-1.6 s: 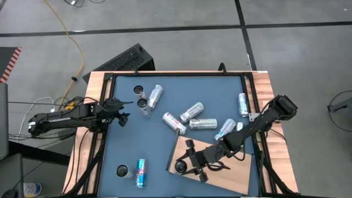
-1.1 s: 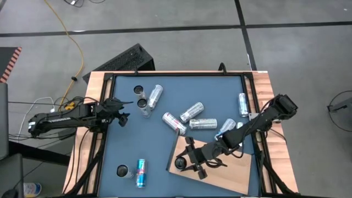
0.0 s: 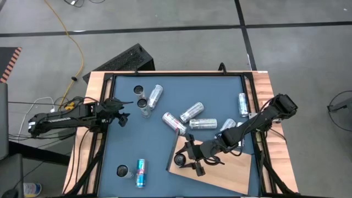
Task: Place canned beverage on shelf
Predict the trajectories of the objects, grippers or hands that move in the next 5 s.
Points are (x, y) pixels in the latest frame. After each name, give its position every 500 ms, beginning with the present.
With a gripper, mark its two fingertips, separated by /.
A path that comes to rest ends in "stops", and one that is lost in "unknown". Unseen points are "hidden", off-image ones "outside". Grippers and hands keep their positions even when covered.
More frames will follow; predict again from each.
silver can with black top: (225, 130) (225, 130) (225, 130) hidden hidden (225, 131) (225, 131) (225, 131) (225, 132) (227, 131) (226, 122)
robot's right gripper: (180, 167)/(177, 155) (180, 169)/(177, 156) (182, 169)/(178, 153) (194, 161)/(191, 145) (212, 135)/(214, 121) (228, 122)/(239, 114) (223, 124)/(237, 120) (224, 126)/(237, 126) (223, 126)/(235, 129) (224, 126)/(232, 127) (226, 115)/(233, 115)

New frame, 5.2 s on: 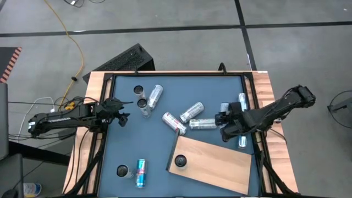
silver can with black top: (225, 117) (210, 132) (200, 143) (191, 140) (188, 141) (186, 143) (185, 145) (185, 145) (184, 145) (184, 144) (185, 147)
robot's right gripper: (220, 111)/(228, 110) (204, 133)/(209, 123) (196, 147)/(199, 136) (187, 144)/(190, 134) (185, 144)/(187, 134) (184, 147)/(185, 137) (182, 149)/(184, 139) (182, 149)/(183, 140) (182, 149)/(183, 139) (180, 147)/(182, 136) (181, 152)/(183, 140)

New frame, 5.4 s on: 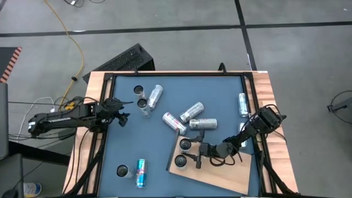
robot's right gripper: (182, 153)/(184, 141) (185, 155)/(188, 144) (192, 153)/(197, 142) (199, 140)/(207, 132) (211, 118)/(219, 111) (232, 111)/(238, 101) (238, 131)/(242, 116) (212, 191)/(207, 169) (211, 92)/(221, 85) (228, 87)/(239, 83) (242, 101)/(253, 99)

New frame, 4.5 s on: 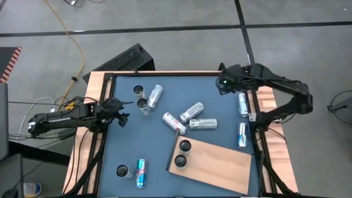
silver and blue can: (243, 105) (243, 105) (243, 105) (243, 105) (243, 105) (235, 103) (226, 100) (219, 109) (212, 117) (206, 126) (213, 98)
robot's right gripper: (228, 87)/(239, 83) (242, 101)/(253, 99) (238, 102)/(248, 103) (238, 103)/(248, 105) (238, 109)/(247, 109) (239, 110)/(245, 109) (224, 101)/(230, 101) (214, 98)/(219, 96) (205, 130)/(209, 126) (201, 128)/(206, 124) (208, 96)/(213, 95)

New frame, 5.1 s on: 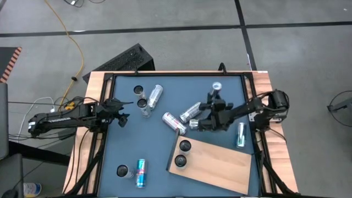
silver and blue can: (215, 92) (227, 91) (223, 96) (221, 100) (218, 101) stops
robot's right gripper: (210, 93)/(216, 92) (221, 92)/(227, 93) (217, 97)/(226, 97) (214, 101)/(223, 101) (212, 103)/(221, 102) (212, 102)/(222, 100) (203, 110)/(209, 102) (187, 108)/(191, 98) (159, 144)/(160, 130) (129, 161)/(130, 147) (132, 159)/(134, 144)

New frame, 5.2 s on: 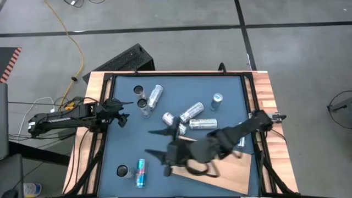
robot's left gripper: (124, 109)/(130, 115) (124, 109)/(130, 115) (134, 106)/(138, 106) (135, 104)/(139, 105) (135, 105)/(139, 105) (136, 112)/(132, 117) (130, 128)/(125, 135) (128, 151)/(126, 162) (123, 163)/(122, 176) (122, 166)/(122, 178) (124, 166)/(123, 179)
robot's right gripper: (145, 149)/(148, 132) (176, 144)/(181, 126) (192, 138)/(200, 123) (205, 142)/(215, 127) (210, 148)/(220, 133) (215, 155)/(224, 140) stops

